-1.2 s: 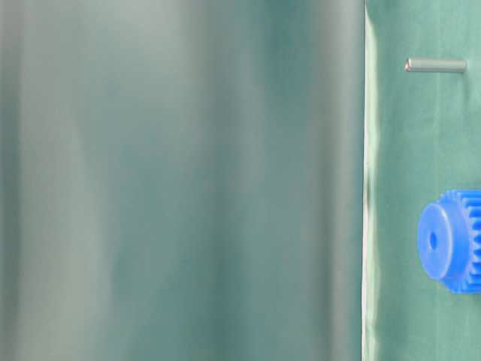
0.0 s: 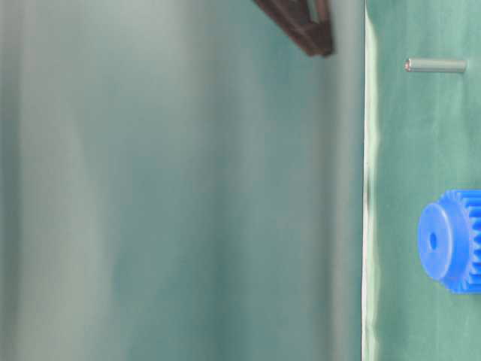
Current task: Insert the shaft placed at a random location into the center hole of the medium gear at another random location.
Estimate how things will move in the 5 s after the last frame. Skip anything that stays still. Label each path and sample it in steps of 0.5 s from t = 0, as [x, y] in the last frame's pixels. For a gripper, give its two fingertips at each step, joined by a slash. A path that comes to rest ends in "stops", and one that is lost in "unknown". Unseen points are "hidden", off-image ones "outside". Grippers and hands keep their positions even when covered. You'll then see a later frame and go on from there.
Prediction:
metal shaft: [436, 65] [436, 65] [436, 65] [427, 69] [390, 74] [357, 93] [363, 167] [377, 234] [382, 244] [440, 240] [451, 239]
black robot gripper: [328, 54]/[314, 53] [404, 71]/[381, 67] [419, 76]/[404, 73] [404, 79]/[397, 77] [367, 85]/[361, 83] [334, 104]/[329, 102] [338, 179]/[333, 175] [350, 247]/[345, 242] [355, 257]/[350, 252] [416, 252]/[409, 247] [427, 251]/[421, 246]

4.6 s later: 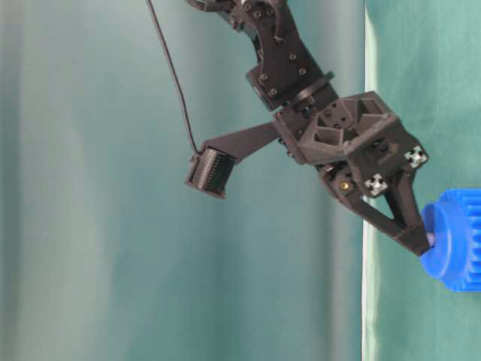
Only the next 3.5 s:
black robot gripper: [424, 251]/[417, 247] [428, 251]/[422, 246] [429, 251]/[422, 246] [437, 263]/[416, 244] [360, 260]/[341, 237] [321, 231]/[306, 211] [304, 159]/[291, 151] [289, 83]/[278, 86]

